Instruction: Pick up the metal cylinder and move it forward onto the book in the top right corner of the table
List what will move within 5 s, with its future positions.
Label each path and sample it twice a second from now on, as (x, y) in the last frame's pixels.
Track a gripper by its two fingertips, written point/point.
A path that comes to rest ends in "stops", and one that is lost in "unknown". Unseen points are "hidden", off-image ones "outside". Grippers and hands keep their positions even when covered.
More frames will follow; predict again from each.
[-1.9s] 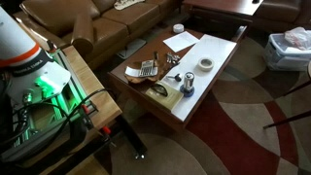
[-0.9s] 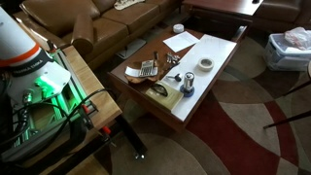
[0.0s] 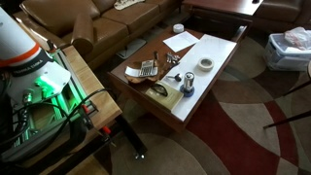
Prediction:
gripper: outside outside (117, 14)/(115, 12) (118, 17)/(115, 14) (123, 36)/(116, 29) (124, 44)/(117, 37) (132, 44)/(125, 37) (142, 47)/(134, 40) (142, 47)/(135, 40) (145, 45)/(137, 39) (145, 45)/(137, 39)

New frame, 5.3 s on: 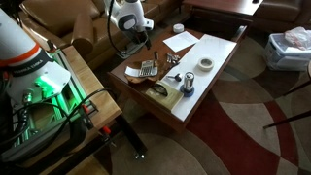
metal cylinder: (156, 56) (156, 56) (156, 56) (156, 56) (156, 56) (156, 56) (156, 56) (156, 54) (159, 47) (165, 40) (168, 46)
gripper: (149, 49)/(142, 43) (150, 52)/(144, 45) (153, 49)/(147, 43) (156, 52)/(150, 46) (159, 53)/(152, 48) (160, 54)/(154, 50) (159, 55)/(155, 52) (158, 55)/(156, 53) (160, 44)/(157, 42) (171, 39)/(169, 37) (171, 39)/(168, 37)

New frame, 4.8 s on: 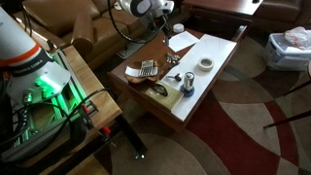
metal cylinder: (167, 40) (171, 56) (175, 73) (168, 80) (170, 84) (168, 89) (162, 93) (166, 87) (169, 91) (167, 93) (170, 93)
gripper: (170, 39)/(168, 36) (179, 45)/(177, 43) (179, 72)/(178, 69) (171, 79)/(171, 75) (175, 81)/(175, 77) (168, 93)/(170, 89) (164, 94)/(166, 90) (170, 85)/(172, 80) (171, 91)/(173, 86) (169, 90)/(171, 86) (173, 91)/(174, 86)

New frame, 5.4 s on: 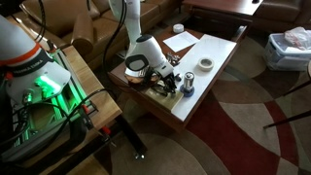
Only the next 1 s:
gripper: (174, 93)/(175, 89) (173, 96)/(175, 86) (175, 91)/(177, 80)

